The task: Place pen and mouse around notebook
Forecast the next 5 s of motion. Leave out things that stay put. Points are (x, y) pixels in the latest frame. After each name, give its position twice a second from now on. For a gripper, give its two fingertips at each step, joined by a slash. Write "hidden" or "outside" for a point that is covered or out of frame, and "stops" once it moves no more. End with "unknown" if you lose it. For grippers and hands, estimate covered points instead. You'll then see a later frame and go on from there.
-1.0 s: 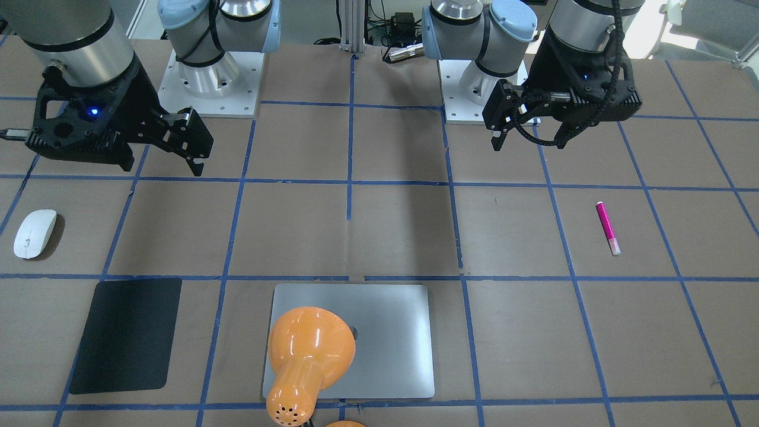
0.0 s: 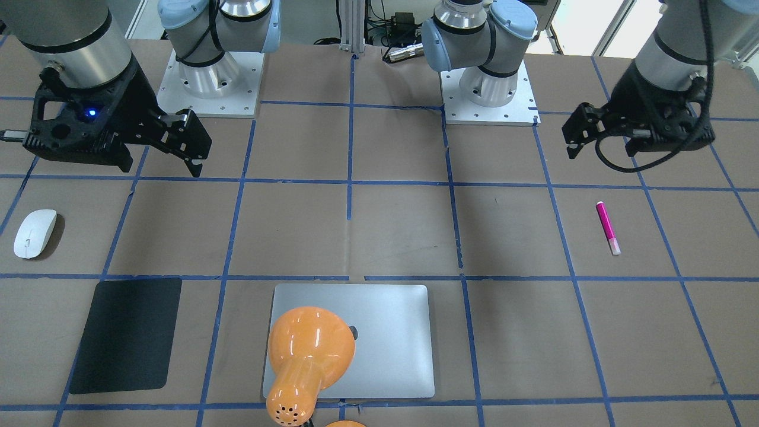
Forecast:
pink pen: (607, 228) (607, 228) (607, 228) (607, 228) (607, 228) (606, 228) (605, 228) (574, 224) (530, 218) (467, 215) (394, 216)
robot's left gripper: (625, 153)/(572, 155) (650, 192)/(607, 191) (627, 206)/(591, 204) (620, 217)/(587, 215) (606, 220)/(596, 219) (604, 221)/(597, 220) (603, 221)/(596, 221) (599, 214)/(593, 214) (553, 206)/(548, 209) (462, 208)/(458, 213) (380, 210)/(378, 216)
robot's right gripper: (196, 171)/(132, 167) (177, 171)/(113, 166) (170, 119)/(105, 115) (167, 96)/(103, 93) (128, 154)/(71, 145) (56, 172)/outside (26, 209)/outside (42, 215)/outside (49, 220)/(6, 215) (50, 232)/(7, 228) (54, 234)/(16, 230)

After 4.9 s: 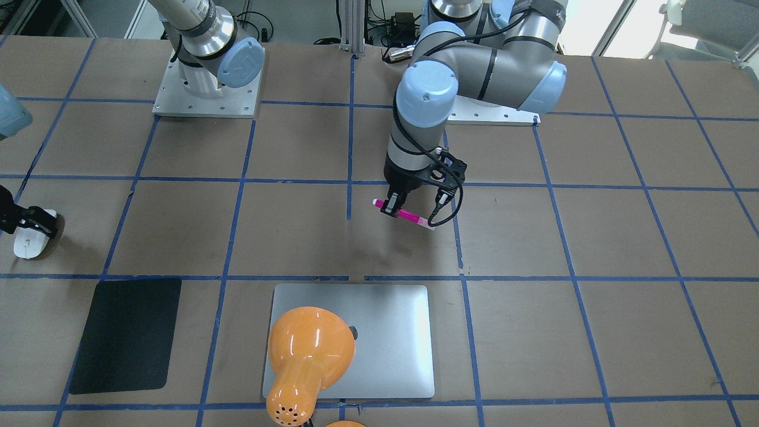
pink pen: (403, 215) (373, 218) (351, 221) stops
white computer mouse: (36, 234) (16, 226) (1, 232) (37, 275) (90, 317) (124, 341) (130, 340) stops
robot's left gripper: (399, 208)/(396, 214) (350, 216)/(348, 222) (344, 213)/(339, 225) (362, 199)/(336, 228) (430, 169)/(385, 184) (511, 154)/(456, 155) (527, 145)/(472, 146) stops
robot's right gripper: (53, 234)/(13, 230) (46, 234)/(19, 231) (13, 231)/outside (74, 285)/(39, 283) (117, 330)/(83, 329) (147, 339)/(114, 339) (148, 332)/(97, 332) (145, 291)/(88, 293) (166, 259)/(106, 263) (197, 237)/(137, 239) (203, 178)/(142, 180)

